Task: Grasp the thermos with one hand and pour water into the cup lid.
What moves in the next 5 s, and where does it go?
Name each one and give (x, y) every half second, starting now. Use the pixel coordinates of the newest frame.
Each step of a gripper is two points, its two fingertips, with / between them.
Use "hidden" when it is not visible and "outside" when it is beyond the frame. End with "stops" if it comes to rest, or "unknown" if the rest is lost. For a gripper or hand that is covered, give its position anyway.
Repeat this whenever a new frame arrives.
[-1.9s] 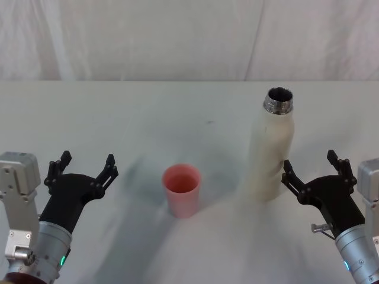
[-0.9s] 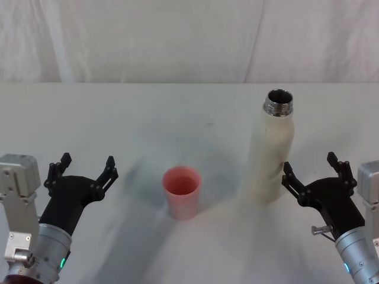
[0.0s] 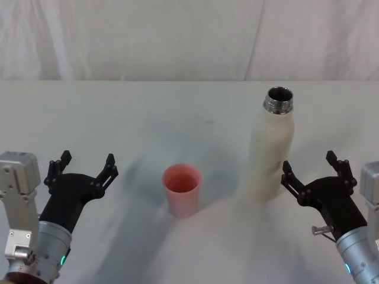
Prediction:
white thermos with steel neck: (270, 148) (270, 148) (270, 148) (269, 148) (269, 148) (268, 148) (268, 148) (268, 143) (268, 136) (266, 133) (265, 131)
robot's right gripper: (285, 160)/(327, 152) (272, 171)/(312, 160) (260, 166)/(298, 155) (253, 157)/(291, 147) (249, 150)/(286, 140) (247, 147)/(284, 137) (248, 147)/(283, 137) (248, 147)/(283, 137) (246, 142)/(282, 129) (246, 139)/(282, 122) (241, 139)/(276, 118)

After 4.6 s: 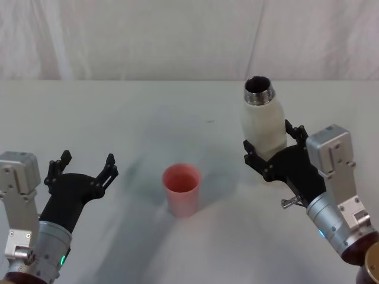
white thermos with steel neck: (265, 133) (265, 130) (262, 131) (257, 132) (250, 141) (243, 152) (245, 151) (248, 147) stops
robot's right gripper: (244, 140)/(280, 122) (241, 138)/(276, 117) (242, 140)/(276, 115) (235, 143)/(266, 114) (227, 154)/(254, 122) (223, 170)/(242, 136) (227, 170)/(243, 137) (231, 169)/(243, 135) (233, 167)/(243, 134) (232, 166)/(240, 134) (232, 164)/(239, 132)

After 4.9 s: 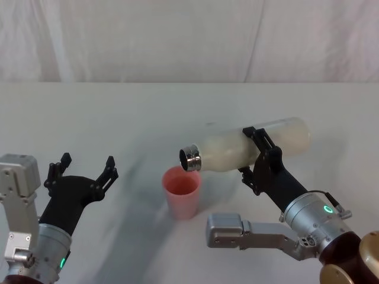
white thermos with steel neck: (247, 146) (250, 144) (253, 140) (252, 138) (251, 137) (250, 135) (249, 136) (249, 136) (249, 135) stops
robot's right gripper: (231, 165)/(239, 133) (235, 163)/(241, 131) (238, 161)/(243, 129) (238, 161)/(243, 129) (237, 160)/(240, 129) (235, 158)/(239, 127) stops

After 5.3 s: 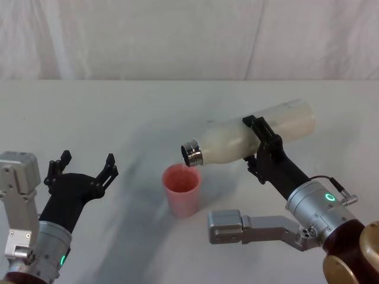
white thermos with steel neck: (250, 133) (251, 131) (252, 132) (253, 134) (253, 133) (261, 131) (279, 131) (285, 135) (279, 137) (273, 140) (268, 142)
robot's right gripper: (236, 157)/(239, 125) (237, 155)/(239, 124) (238, 155)/(241, 124) (238, 155)/(243, 122) (235, 151)/(249, 117) (238, 143)/(266, 111) (257, 137)/(292, 117) (266, 139)/(300, 126) (267, 142)/(300, 131) (258, 142)/(291, 130) (249, 145)/(281, 131)

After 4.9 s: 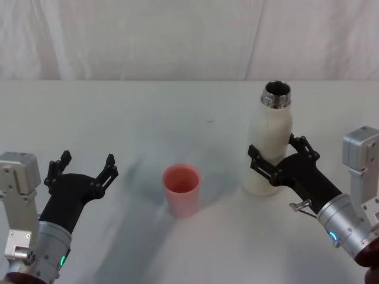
white thermos with steel neck: (268, 141) (266, 143) (263, 145) (261, 147) stops
robot's right gripper: (251, 145)/(283, 131) (245, 148)/(277, 133) (243, 150)/(274, 134) (243, 150)/(274, 134) (242, 151)/(276, 134) (244, 152)/(278, 136) (249, 155)/(283, 139) (263, 164)/(298, 147) (268, 171)/(304, 155) (268, 176)/(303, 160) (268, 176)/(303, 160)

